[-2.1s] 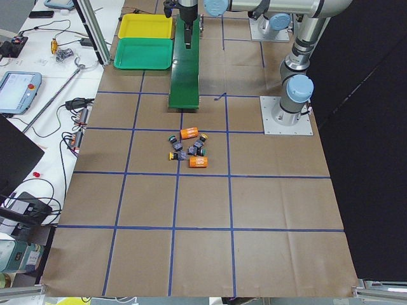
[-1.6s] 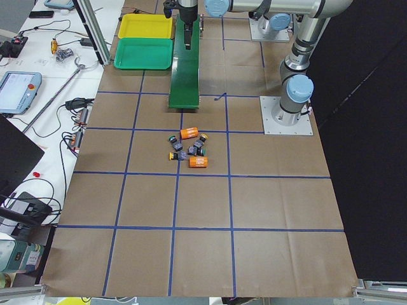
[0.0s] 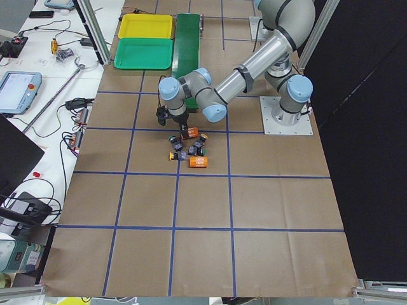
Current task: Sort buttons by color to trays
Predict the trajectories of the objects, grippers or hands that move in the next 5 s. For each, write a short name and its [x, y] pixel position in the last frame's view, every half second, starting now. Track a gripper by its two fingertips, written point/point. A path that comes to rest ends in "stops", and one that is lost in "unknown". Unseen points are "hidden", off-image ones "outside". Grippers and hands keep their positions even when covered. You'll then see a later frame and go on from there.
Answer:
orange cylinder: [189, 133] [187, 130] [185, 127] [183, 109] [180, 89] [181, 84] [182, 81] [183, 77] [185, 71] [186, 65] [186, 58]
robot's left gripper: [187, 137]/[185, 122] [189, 140]/[188, 130] [185, 135]/[184, 127] [176, 111]/[180, 104] [175, 91]/[183, 88] [179, 84]/[187, 83] [179, 83]/[189, 83] [172, 84]/[189, 84] [170, 104]/[188, 100] [178, 138]/[194, 128] [186, 165]/[196, 150]
robot's right gripper: outside outside outside outside outside outside outside [206, 3]/[191, 3] [202, 11]/[187, 10] [203, 13]/[188, 13] [205, 14]/[190, 14]

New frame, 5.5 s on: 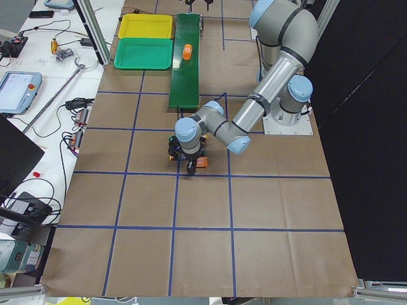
orange cylinder: [187, 51] [187, 46] [187, 41] [188, 37] hidden hidden [189, 19] [190, 16] [190, 12] [191, 9] [193, 9]
orange cylinder: [198, 162] [192, 145] [186, 129] [180, 107] [180, 87] [182, 83] [185, 78] [186, 72] [186, 66] [187, 60] [187, 55]
robot's left gripper: [194, 171]/[198, 155] [197, 171]/[200, 158] [192, 158]/[195, 149] [175, 109]/[182, 103] [174, 87]/[183, 85] [177, 84]/[186, 82] [181, 82]/[191, 80] [175, 83]/[191, 80] [177, 101]/[194, 97] [173, 127]/[190, 119] [172, 146]/[187, 137]

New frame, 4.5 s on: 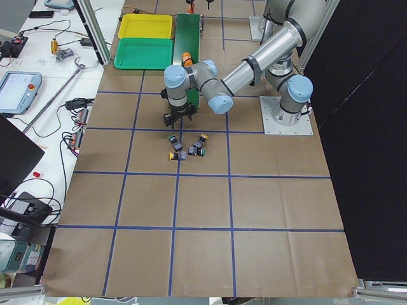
orange cylinder: [191, 9] [193, 9] [195, 8] [197, 9] stops
orange cylinder: [187, 60] [187, 55] [188, 49] [188, 44] [188, 39] [188, 33] [188, 29] [189, 24] [189, 20] hidden hidden
green push button: [176, 142] [176, 142] [176, 142] [173, 130] [175, 111] [182, 87] hidden hidden [186, 69] [187, 65] [187, 60]
robot's left gripper: [173, 127]/[189, 119] [172, 147]/[187, 138] [173, 151]/[185, 143] [172, 144]/[179, 140] [171, 108]/[179, 106] [180, 89]/[187, 88] [179, 89]/[190, 88] [177, 106]/[194, 105] [188, 131]/[206, 130] [195, 140]/[212, 140] [195, 141]/[211, 142]
robot's right gripper: [208, 11]/[193, 12] [208, 11]/[193, 12] [208, 11]/[193, 12] [208, 11]/[193, 12] [208, 11]/[193, 12] [208, 11]/[193, 12] [208, 12]/[193, 13] [209, 12]/[194, 13] [207, 16]/[192, 16] [199, 30]/[185, 29] [194, 48]/[179, 46]

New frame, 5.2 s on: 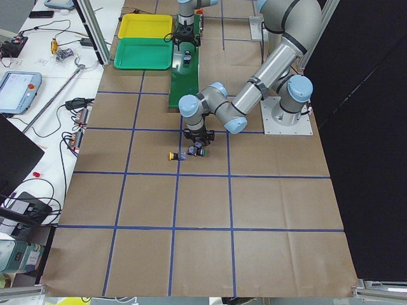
green push button: [187, 58] [187, 52] [188, 46] [182, 34] [174, 27] [162, 41] [151, 54] stops
yellow push button: [200, 141] [197, 133] [193, 125] [188, 105] [185, 87] [186, 83] [186, 78] [186, 72] [186, 66] [186, 60] hidden
green push button: [196, 152] [196, 152] [196, 152] [196, 152] [196, 152] [196, 152] [196, 152] [196, 152] [196, 152] [196, 151] [187, 126]
robot's left gripper: [195, 141]/[209, 143] [197, 142]/[205, 142] [191, 128]/[199, 126] [183, 102]/[191, 99] [182, 91]/[190, 90] [175, 90]/[190, 88] [174, 115]/[190, 107] [183, 147]/[191, 133] [190, 159]/[194, 145] [193, 156]/[195, 150] [183, 130]/[187, 124]
robot's right gripper: [195, 53]/[180, 51] [197, 52]/[183, 51] [195, 50]/[184, 50] [189, 42]/[182, 41] [175, 37]/[168, 36] [159, 48]/[153, 46] [157, 44]/[146, 41] [173, 32]/[157, 29] [187, 40]/[172, 38] [193, 50]/[178, 48] [195, 55]/[180, 55]

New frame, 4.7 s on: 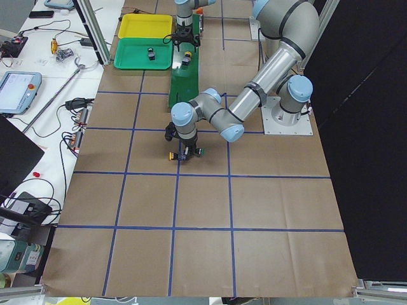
yellow push button: [186, 58] hidden hidden hidden hidden [158, 22] [159, 27] stops
green push button: [195, 151] [182, 112] [181, 89] [182, 85] hidden hidden [184, 69] [185, 63] hidden hidden hidden
yellow push button: [178, 156] [178, 156] [178, 156] [178, 156] [178, 156] [178, 156] [178, 156] [178, 156] [179, 138] [181, 113] [183, 92]
robot's left gripper: [192, 154]/[194, 147] [178, 114]/[183, 109] [177, 87]/[184, 85] [180, 84]/[187, 84] [174, 85]/[189, 83] [169, 107]/[185, 100] [171, 147]/[183, 134] [175, 164]/[180, 148] [178, 160]/[181, 151] [178, 132]/[181, 125] [184, 91]/[190, 87]
robot's right gripper: [195, 53]/[180, 52] [194, 55]/[180, 54] [190, 51]/[182, 51] [181, 37]/[175, 36] [165, 25]/[159, 25] [161, 24]/[154, 24] [164, 17]/[150, 15] [173, 20]/[159, 18] [190, 35]/[175, 33] [195, 44]/[180, 42] [195, 47]/[181, 47]

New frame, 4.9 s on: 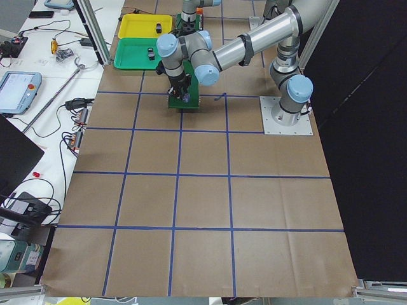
green push button: hidden hidden hidden hidden [147, 28] [151, 35] [155, 43] [157, 46] [159, 49] stops
yellow push button: [182, 95] [183, 84] [184, 77] [185, 72] [186, 67] [187, 61] [187, 55] [187, 50] [187, 45] [188, 40] [188, 35]
robot's left gripper: [181, 100]/[186, 95] [184, 83]/[190, 81] [182, 79]/[189, 79] [178, 73]/[194, 72] [183, 63]/[197, 57] [192, 54]/[200, 44] [197, 45]/[200, 33] [198, 45]/[200, 32] [197, 45]/[198, 32] [193, 44]/[194, 31] [193, 43]/[194, 30]
robot's right gripper: [194, 48]/[180, 46] [195, 44]/[182, 44] [189, 41]/[183, 41] [175, 28]/[169, 27] [152, 32]/[145, 30] [148, 44]/[142, 43] [160, 47]/[152, 46] [165, 36]/[150, 34] [184, 23]/[169, 24] [193, 31]/[179, 30] [195, 34]/[181, 33]

